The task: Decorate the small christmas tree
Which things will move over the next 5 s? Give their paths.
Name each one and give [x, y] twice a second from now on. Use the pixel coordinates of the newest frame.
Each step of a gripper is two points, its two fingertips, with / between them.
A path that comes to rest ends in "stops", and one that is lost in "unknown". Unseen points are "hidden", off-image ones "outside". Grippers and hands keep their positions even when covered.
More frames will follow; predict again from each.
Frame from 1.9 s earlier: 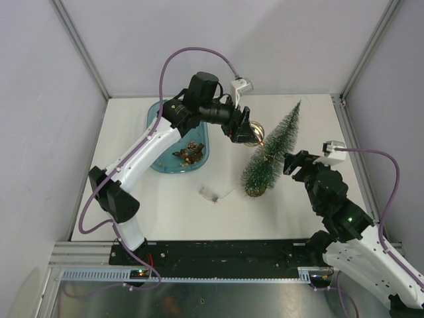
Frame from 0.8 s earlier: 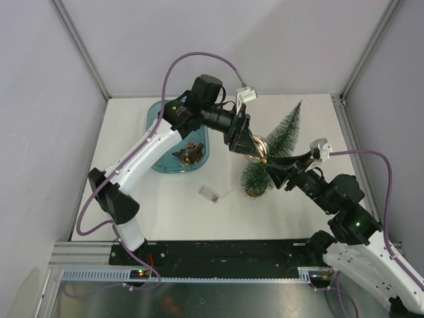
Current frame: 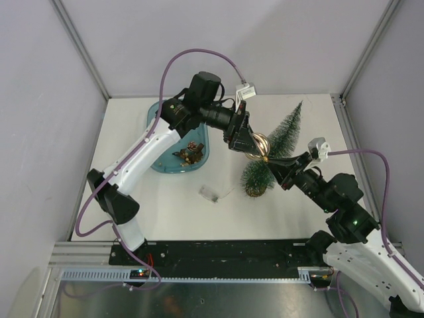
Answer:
large ribbed gold bauble: [257, 146] [257, 146] [257, 147] [257, 147] [257, 148] [257, 146] [261, 141] [265, 139] [264, 137] [261, 133] [260, 131]
robot's left gripper: [257, 142]/[260, 152] [257, 142]/[260, 152] [257, 142]/[260, 152] [258, 143]/[260, 154] [258, 143]/[260, 154] [257, 141]/[260, 152] [259, 133]/[263, 145] [265, 135]/[270, 147] [261, 132]/[267, 145] [258, 127]/[265, 142] [257, 126]/[264, 140]
robot's right gripper: [265, 160]/[266, 159] [274, 158]/[274, 158] [267, 164]/[277, 157] [266, 163]/[268, 162] [269, 162]/[269, 162] [277, 160]/[277, 160] [278, 159]/[278, 159] [286, 156]/[286, 156] [283, 153]/[283, 153] [281, 149]/[281, 149] [278, 148]/[278, 148]

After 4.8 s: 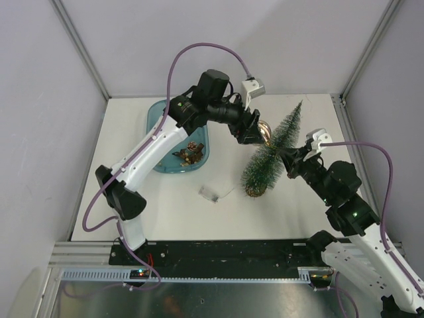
large ribbed gold bauble: [260, 132] [260, 131] [260, 135] [260, 134] [262, 133] [260, 133] [259, 133] [256, 137] [254, 140] [224, 170] [178, 209]
robot's left gripper: [257, 126]/[264, 141] [257, 124]/[265, 139] [257, 130]/[265, 143] [257, 129]/[266, 142] [258, 127]/[267, 140] [255, 128]/[265, 140] [255, 128]/[265, 140] [250, 134]/[260, 146] [249, 134]/[260, 146] [244, 141]/[257, 155] [210, 117]/[225, 126]
robot's right gripper: [279, 148]/[279, 148] [278, 150]/[278, 150] [277, 152]/[277, 152] [277, 152]/[277, 152] [277, 151]/[277, 151] [273, 152]/[273, 152] [271, 157]/[281, 153] [285, 152]/[297, 148] stops

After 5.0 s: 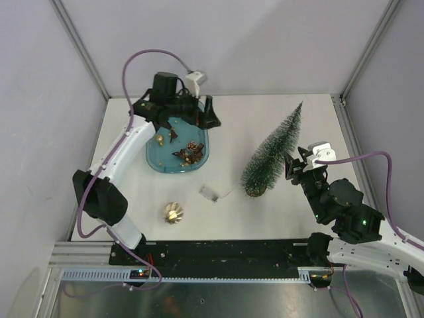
large ribbed gold bauble: [174, 213] hidden [79, 175] [83, 164] [85, 157] [86, 151] stops
small gold bauble: [160, 139] [160, 139] [160, 139] [159, 139] hidden hidden [200, 115] [229, 126] [249, 136] [258, 139] [261, 141]
small dark brown bow: [172, 134] [172, 134] [172, 134] [172, 135] hidden [175, 136] [181, 145] [181, 145] [181, 145] [181, 145] hidden
robot's left gripper: [205, 116]/[221, 124] [169, 131]/[186, 134] [157, 132]/[175, 136] [157, 139]/[171, 143] [165, 142]/[174, 144] [170, 137]/[175, 138] [197, 120]/[201, 122] [232, 132]/[234, 135] [251, 149]/[252, 152] [256, 145]/[258, 148] [259, 147]/[261, 150]
robot's right gripper: [284, 151]/[297, 147] [281, 152]/[294, 147] [280, 153]/[292, 149] [281, 153]/[292, 149] [281, 153]/[291, 150] [281, 153]/[290, 150] [292, 150]/[303, 148] [302, 149]/[314, 149] [309, 153]/[318, 153] [301, 150]/[309, 150] [296, 147]/[303, 148]

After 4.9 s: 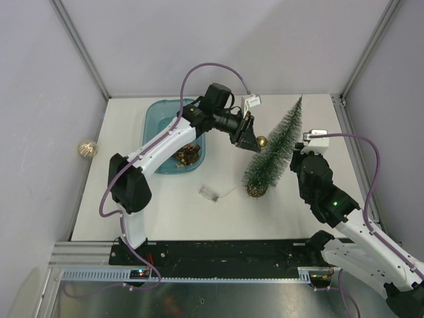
small gold bauble: [261, 142] [262, 140] [260, 141] [258, 139] [251, 130] [253, 129] [255, 134] [254, 136] [233, 164] [176, 234] [158, 277]
robot's left gripper: [259, 148]/[261, 151] [259, 146]/[261, 149] [258, 145]/[261, 148] [256, 145]/[258, 148] [248, 134]/[250, 136] [253, 136]/[254, 138] [255, 142]/[255, 143] [255, 141]/[256, 142] [256, 142]/[258, 144] [249, 143]/[252, 145] [189, 116]/[199, 117]
robot's right gripper: [297, 148]/[303, 148] [293, 147]/[297, 147] [292, 147]/[295, 147] [290, 148]/[292, 148] [292, 148]/[297, 148] [293, 139]/[303, 140] [291, 141]/[299, 142] stops

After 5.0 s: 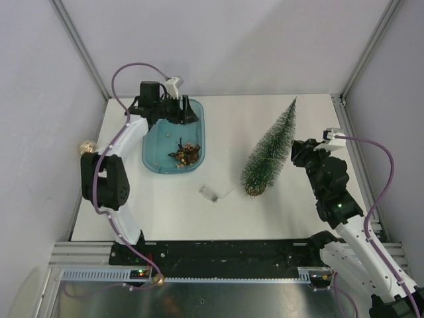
small dark brown bow: [181, 145] [181, 145] hidden [195, 138] [195, 142] [194, 143] [195, 144] [197, 147] [197, 150] stops
robot's left gripper: [188, 117]/[199, 119] [181, 144]/[191, 148] [189, 155]/[189, 155] [193, 133]/[193, 133] [187, 136]/[196, 140] [187, 135]/[192, 137] [188, 144]/[192, 146] [189, 142]/[197, 147] [189, 148]/[197, 153] [193, 152]/[197, 155] [194, 144]/[194, 144]

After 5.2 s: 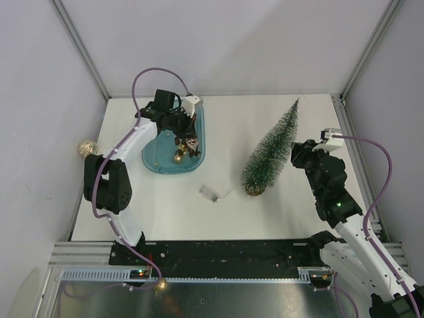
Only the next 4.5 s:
frosted pine cone: [191, 144] [201, 144] [225, 138] [252, 133] [268, 140] [279, 145] [284, 144] [289, 153] [304, 208] hidden
brown ribbon and gold berry ornament: [185, 147] [195, 149] [220, 145] [246, 142] [258, 149] [268, 157] [274, 157] [279, 158] stops
small dark brown bow: [195, 154] [204, 154] [233, 152] [261, 152] [267, 161] [276, 168] [280, 168] [283, 171] [292, 179] [282, 187]
small matte gold bauble: [178, 158] [190, 159] stops
robot's left gripper: [197, 137]/[197, 137] [206, 135]/[206, 135] [222, 122]/[222, 122] [261, 121]/[262, 121] [277, 136]/[276, 137] [294, 136]/[294, 138] [285, 133]/[286, 135] [281, 130]/[282, 134] [281, 132]/[283, 135] [267, 125]/[273, 134]
robot's right gripper: [294, 142]/[298, 143] [294, 142]/[298, 143] [294, 142]/[298, 143] [295, 142]/[299, 142] [292, 143]/[296, 143] [288, 144]/[292, 145] [291, 144]/[298, 145] [298, 141]/[308, 141] [287, 142]/[296, 140] [292, 141]/[302, 139]

